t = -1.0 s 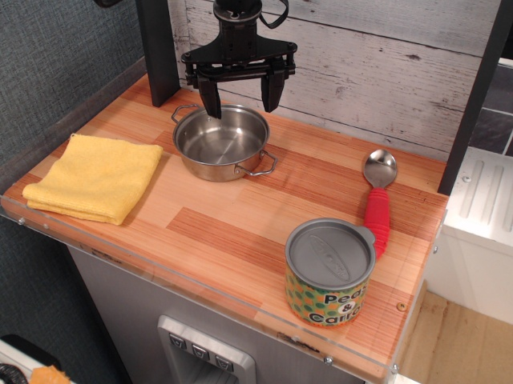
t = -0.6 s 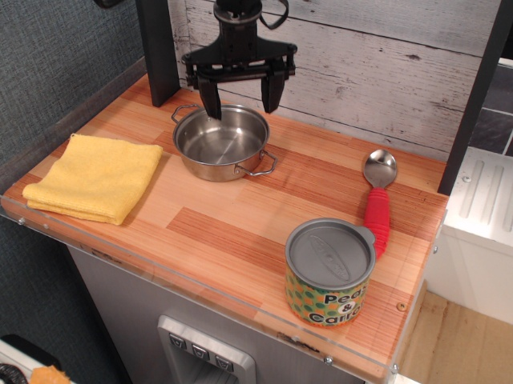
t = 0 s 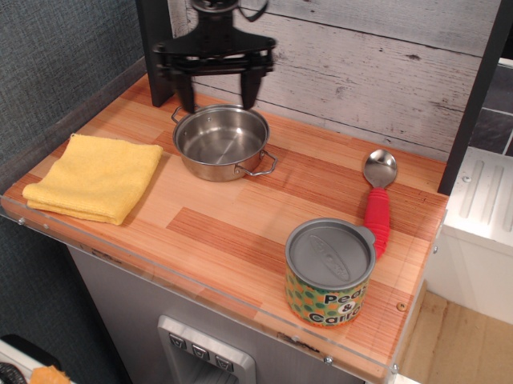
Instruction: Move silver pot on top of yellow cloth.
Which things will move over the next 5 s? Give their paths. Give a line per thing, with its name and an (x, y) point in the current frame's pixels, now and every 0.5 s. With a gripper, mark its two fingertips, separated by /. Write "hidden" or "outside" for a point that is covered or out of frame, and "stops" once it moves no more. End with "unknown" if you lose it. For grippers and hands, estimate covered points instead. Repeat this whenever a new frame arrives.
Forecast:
silver pot: (222, 142) (222, 142) (222, 142) (222, 142) (222, 142) (221, 122) (172, 121) (127, 140) (82, 158) (83, 164) (82, 167)
black robot gripper: (189, 112)/(247, 109) (169, 146)/(222, 130) (174, 176)/(216, 149) (183, 188)/(214, 164) (193, 184)/(203, 175) (188, 161)/(197, 153) (136, 164)/(147, 156) (95, 184)/(105, 175) (53, 205)/(63, 194) (65, 190)/(85, 178) (82, 160)/(119, 147)

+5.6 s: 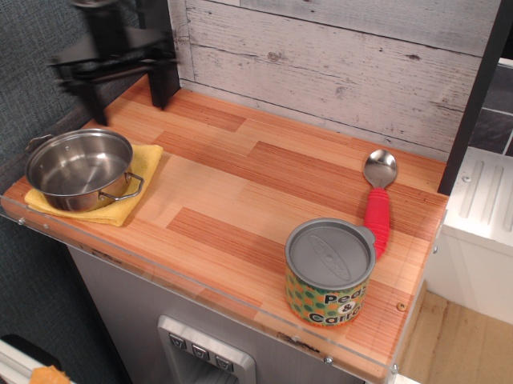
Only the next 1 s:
black robot gripper: (103, 125)/(160, 109) (154, 111)/(215, 108) (203, 105)/(264, 109)

